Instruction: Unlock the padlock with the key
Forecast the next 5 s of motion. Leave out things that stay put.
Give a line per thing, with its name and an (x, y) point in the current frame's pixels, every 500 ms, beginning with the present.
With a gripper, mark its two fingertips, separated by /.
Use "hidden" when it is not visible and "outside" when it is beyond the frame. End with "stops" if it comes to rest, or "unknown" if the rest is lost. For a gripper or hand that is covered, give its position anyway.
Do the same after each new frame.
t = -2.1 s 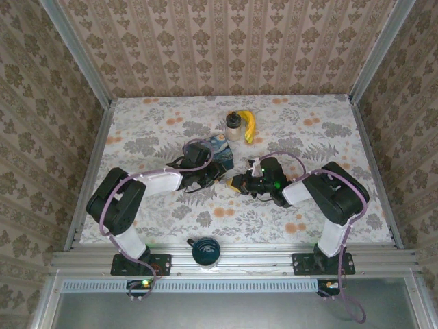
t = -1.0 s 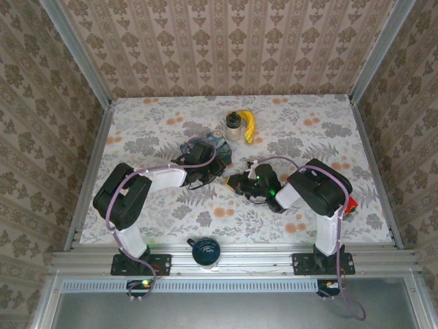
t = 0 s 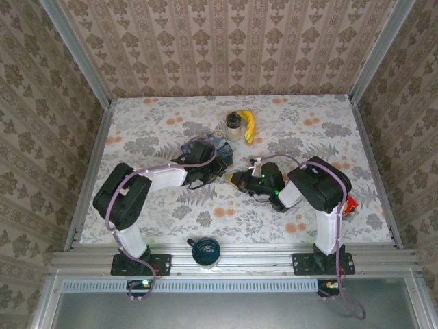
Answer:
small padlock: (222, 172) (222, 171) (222, 169) (222, 168) (221, 167) (221, 166) (221, 164) (224, 161) stops
small key: (226, 176) (226, 174) (226, 173) (225, 171) (225, 170) (224, 169) (224, 168) (229, 166) stops
robot's left gripper: (221, 173)/(225, 169) (221, 172)/(224, 168) (222, 170)/(225, 166) (223, 169)/(226, 165) (221, 168)/(225, 164) (221, 169)/(224, 165) (220, 167)/(223, 163) (225, 172)/(233, 162) (222, 171)/(239, 158) (203, 148)/(225, 142) (216, 159)/(230, 152)
robot's right gripper: (229, 178)/(229, 178) (228, 176)/(228, 176) (228, 173)/(228, 173) (228, 171)/(228, 171) (227, 170)/(227, 171) (226, 170)/(226, 171) (225, 169)/(225, 169) (230, 164)/(230, 165) (233, 162)/(233, 162) (231, 162)/(231, 162) (229, 162)/(229, 162)

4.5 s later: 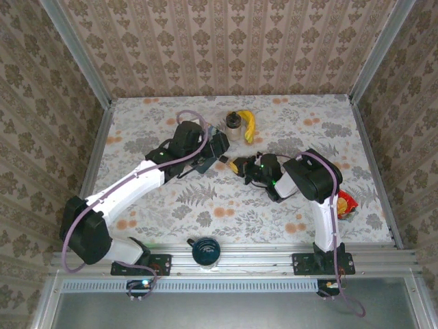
blue patterned tissue box: (205, 149) (204, 147) (202, 145) (201, 142) (200, 142) (200, 142) (200, 142) (202, 144) (206, 146) (209, 149) (210, 148)
small padlock: (223, 159) (223, 159) (223, 158) (222, 158) (221, 158) (221, 158) (220, 158) (221, 162) (222, 167) (223, 171) (222, 171)
robot's left gripper: (203, 148)/(225, 142) (216, 159)/(230, 152) (217, 164)/(225, 157) (217, 162)/(223, 155) (219, 161)/(222, 156) (216, 161)/(220, 155) (217, 158)/(218, 156) (219, 160)/(220, 158) (221, 168)/(222, 166) (223, 170)/(224, 169) (223, 171)/(225, 169)
robot's right gripper: (231, 162)/(231, 162) (229, 162)/(229, 162) (229, 162)/(229, 162) (228, 162)/(228, 162) (227, 162)/(227, 163) (226, 162)/(226, 162) (225, 163)/(225, 163) (224, 160)/(226, 165) (239, 170)/(243, 173) (236, 181)/(241, 179) (226, 178)/(232, 176)

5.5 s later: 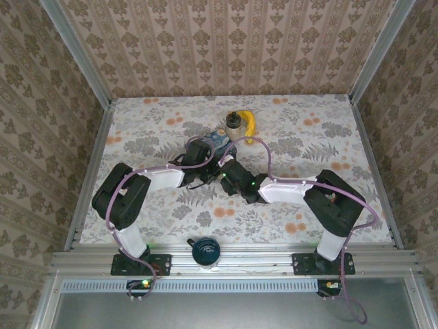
small padlock: (221, 171) (219, 170) (219, 169) (220, 168) (222, 162) (220, 160) (218, 158) (217, 156) (224, 158) (230, 161) (231, 161)
small key: hidden hidden hidden (224, 171) (225, 168) (223, 165) (222, 163) (222, 161) (227, 163) (233, 166) (235, 167)
robot's left gripper: (224, 171)/(225, 169) (223, 170)/(224, 168) (222, 169)/(223, 168) (222, 168)/(224, 166) (219, 174)/(227, 164) (210, 160)/(228, 148) (191, 142)/(215, 139) (186, 143)/(210, 144) (201, 151)/(217, 153) (209, 156)/(223, 158) (205, 156)/(219, 158)
robot's right gripper: (226, 180)/(232, 177) (224, 175)/(228, 173) (225, 174)/(226, 174) (225, 172)/(225, 172) (227, 171)/(227, 171) (227, 170)/(227, 170) (225, 170)/(225, 170) (224, 167)/(225, 167) (228, 170)/(229, 170) (235, 173)/(238, 174) (240, 174)/(247, 176)

